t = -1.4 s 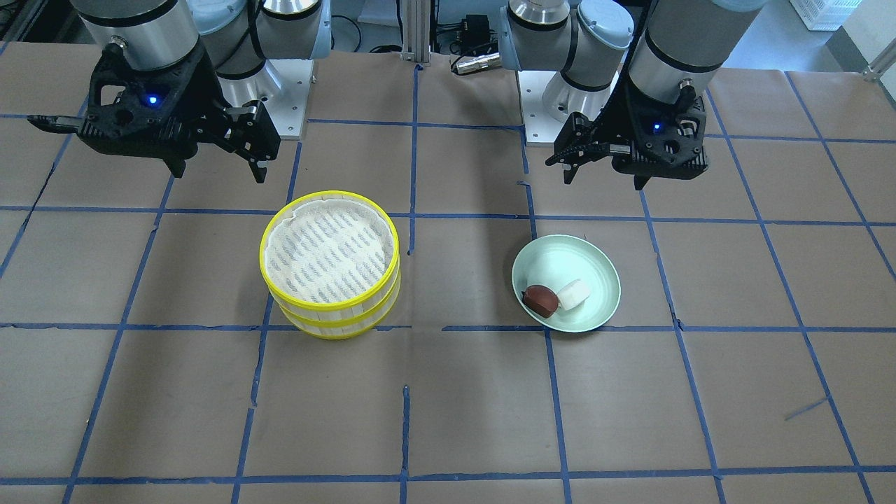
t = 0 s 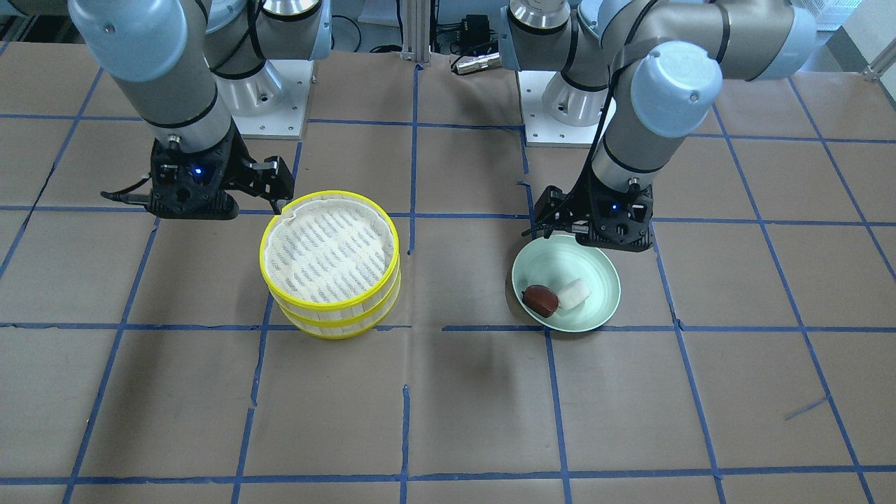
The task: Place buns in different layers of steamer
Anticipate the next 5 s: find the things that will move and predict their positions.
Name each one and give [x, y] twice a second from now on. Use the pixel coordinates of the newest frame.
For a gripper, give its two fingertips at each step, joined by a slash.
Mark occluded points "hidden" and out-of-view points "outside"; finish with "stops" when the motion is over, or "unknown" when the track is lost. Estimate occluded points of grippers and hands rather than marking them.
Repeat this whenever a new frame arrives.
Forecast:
yellow-rimmed steamer layer: [330, 256] [330, 256] [330, 256] [330, 256] [322, 256] [279, 256] [234, 256] [192, 256] [187, 256] stops
white bun: [573, 294] hidden hidden hidden hidden hidden hidden hidden hidden [494, 275] [418, 280]
robot's left gripper: [604, 239]/[549, 233] [608, 280]/[557, 274] [625, 296]/[576, 294] [629, 300]/[580, 300] [621, 297]/[571, 297] [602, 281]/[554, 283] [591, 281]/[558, 281] [577, 285]/[575, 285] [577, 272]/[575, 273] [492, 252]/[490, 252] [401, 247]/[399, 248]
robot's right gripper: [277, 211]/[215, 210] [276, 243]/[224, 242] [277, 247]/[229, 246] [273, 252]/[238, 251] [259, 253]/[255, 253] [261, 255]/[256, 255] [201, 255]/[196, 255] [121, 260]/[116, 261] [115, 262]/[110, 263] [121, 262]/[117, 263] [122, 262]/[117, 263]

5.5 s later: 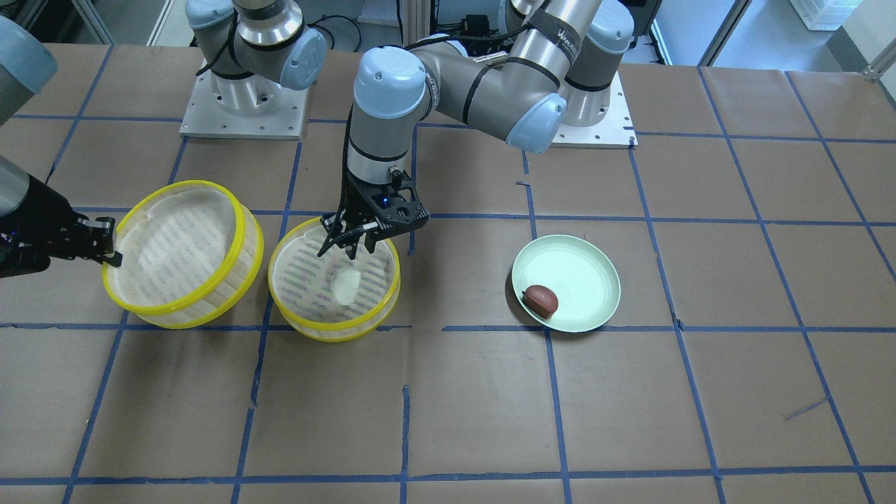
yellow-rimmed steamer layer: [182, 253] [226, 252] [271, 251] [291, 254] [310, 257] [328, 260] stops
brown bun: [540, 300] [540, 300] [540, 300] [540, 300] [540, 300] [540, 300] [541, 299] [541, 298] [539, 297] [506, 290] [420, 270]
robot's left gripper: [370, 250]/[354, 255] [432, 265]/[383, 272] [546, 296]/[493, 299] [586, 298]/[536, 300] [585, 295]/[538, 298] [580, 296]/[533, 299] [569, 293]/[527, 296] [551, 293]/[538, 294] [550, 294]/[546, 294] [520, 281]/[516, 282] [419, 257]/[415, 258]
robot's right gripper: [119, 262]/[115, 262] [126, 260]/[121, 260] [200, 259]/[195, 259] [250, 261]/[245, 262] [258, 265]/[253, 265] [262, 265]/[258, 265] [262, 262]/[258, 262] [264, 260]/[259, 261] [268, 260]/[263, 260] [265, 261]/[241, 262] [261, 241]/[194, 244]

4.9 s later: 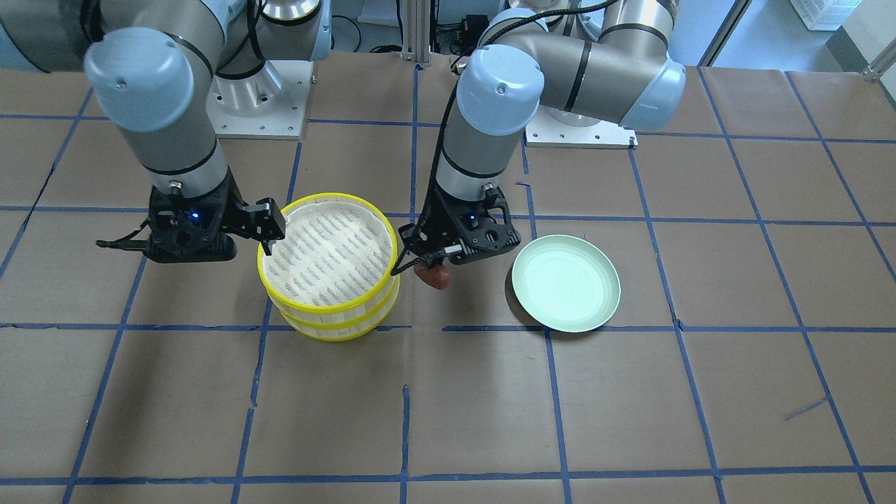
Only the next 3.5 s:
brown bun: [433, 274] [367, 254] [335, 239] [331, 228] [328, 220] stops
robot's left gripper: [439, 263]/[435, 264] [361, 241]/[357, 242] [358, 225]/[324, 234] [454, 263]/[397, 268] [590, 240]/[530, 242] [655, 160]/[592, 163] [647, 172]/[584, 170] [637, 182]/[574, 176]
robot's right gripper: [266, 250]/[206, 253] [243, 190]/[167, 192] [241, 175]/[165, 174] [244, 174]/[168, 174] [246, 180]/[172, 179] stops

